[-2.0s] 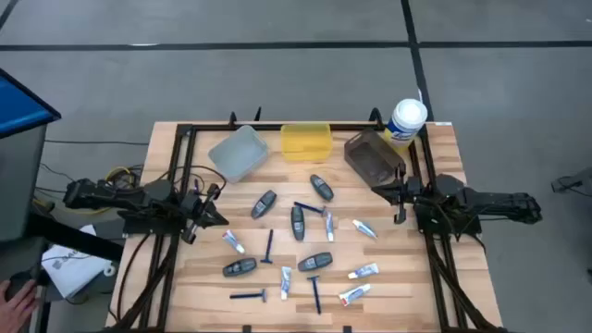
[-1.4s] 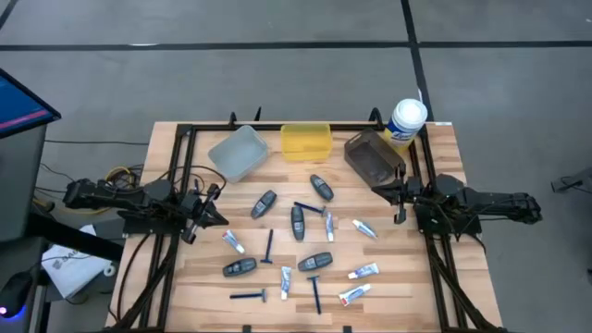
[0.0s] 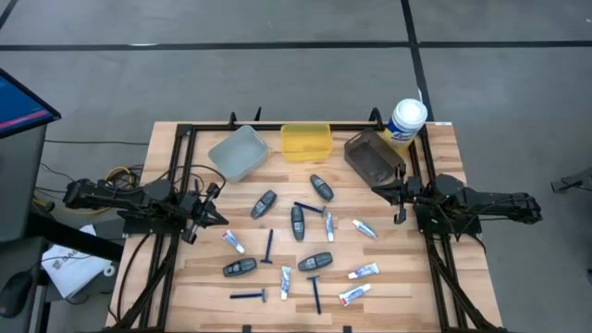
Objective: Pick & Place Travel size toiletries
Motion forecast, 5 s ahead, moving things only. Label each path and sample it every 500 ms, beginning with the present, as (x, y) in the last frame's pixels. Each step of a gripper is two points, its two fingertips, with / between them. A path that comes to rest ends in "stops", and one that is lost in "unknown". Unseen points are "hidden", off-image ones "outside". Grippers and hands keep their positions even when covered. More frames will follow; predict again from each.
small toothpaste tube: (364, 228) (364, 228) (364, 228) (364, 228) (364, 228) (364, 228) (364, 228) (364, 228) hidden hidden (332, 207)
robot's right gripper: (371, 189)/(371, 189) (371, 189)/(371, 189) (373, 186)/(373, 186) (375, 176)/(375, 176) (405, 146)/(405, 146) (361, 156)/(361, 155) (325, 185)/(331, 174) (360, 226)/(366, 211) (366, 238)/(373, 225) (369, 234)/(371, 229) (353, 230)/(354, 228)

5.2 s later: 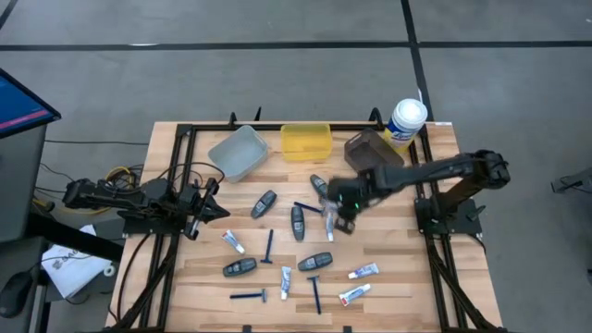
small toothpaste tube: (332, 207) (324, 174) (317, 140) (310, 141) stops
robot's right gripper: (338, 214)/(339, 213) (312, 140)/(313, 139) (314, 142)/(316, 142) (316, 138)/(322, 134) (333, 152)/(342, 141) (357, 215)/(363, 200) (372, 279)/(375, 261) (378, 316)/(374, 299) (367, 295)/(362, 280) (368, 294)/(363, 280) (366, 289)/(365, 286)

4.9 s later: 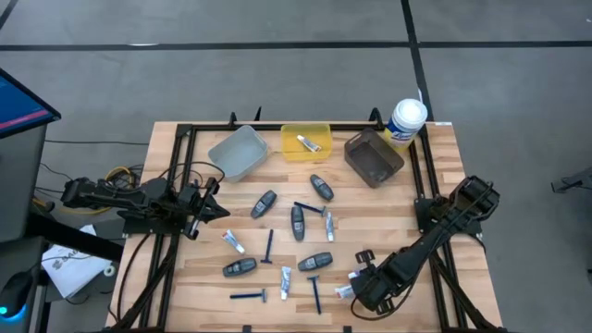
small toothpaste tube: (352, 290) (352, 289) (335, 200) (315, 143) (310, 134) stops
robot's right gripper: (366, 288)/(365, 284) (366, 288)/(365, 285) (342, 209)/(342, 206) (321, 145)/(323, 143) (320, 148)/(322, 146) (323, 150)/(329, 138) (343, 176)/(355, 166) (331, 220)/(344, 210) (326, 240)/(339, 232) (323, 243)/(335, 237) (329, 241)/(335, 238)

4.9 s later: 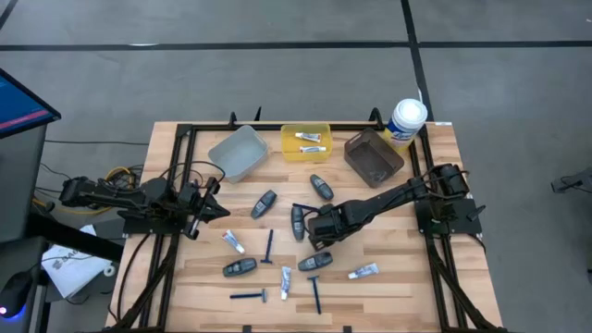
blue disposable razor: (309, 208) (291, 207) stops
robot's right gripper: (328, 242)/(335, 238) (332, 240)/(335, 238) (329, 208)/(331, 207) (322, 156)/(323, 154) (317, 153)/(317, 151) (316, 148)/(318, 143) (320, 161)/(325, 150) (365, 216)/(370, 201) (358, 271)/(358, 255) (354, 288)/(349, 273) (352, 283)/(349, 274)

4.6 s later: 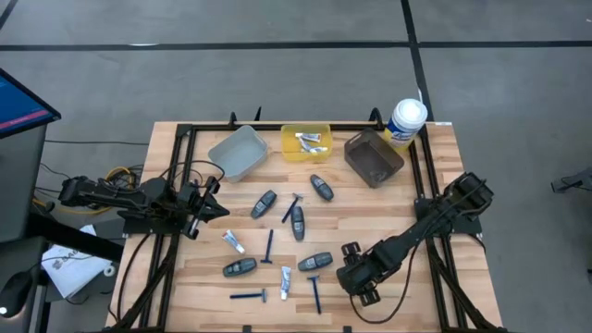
robot's right gripper: (353, 288)/(347, 273) (351, 281)/(349, 275) (349, 271)/(349, 268) (318, 165)/(319, 162) (293, 120)/(294, 119) (281, 125)/(283, 124) (284, 122)/(288, 120) (286, 145)/(293, 133) (298, 233)/(304, 216) (282, 280)/(292, 267) (275, 289)/(290, 281)

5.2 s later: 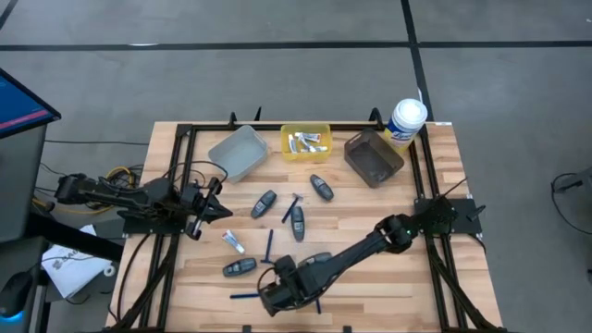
small toothpaste tube: hidden hidden hidden hidden hidden (280, 145) (298, 129) (309, 125) (310, 134) (310, 136) (311, 139)
robot's left gripper: (233, 214)/(233, 214) (234, 215)/(234, 215) (234, 215)/(234, 215) (234, 215)/(234, 215) (234, 215)/(234, 215) (234, 215)/(234, 215) (234, 214)/(234, 214) (236, 207)/(236, 207) (234, 197)/(234, 197) (234, 191)/(233, 192) (242, 193)/(237, 200)
robot's right gripper: (275, 290)/(290, 284) (280, 294)/(294, 289) (289, 293)/(297, 289) (291, 292)/(294, 290) (290, 240)/(293, 238) (314, 147)/(316, 145) (325, 119)/(328, 117) (319, 134)/(321, 132) (320, 141)/(322, 139) (317, 140)/(321, 135) (316, 124)/(323, 114)

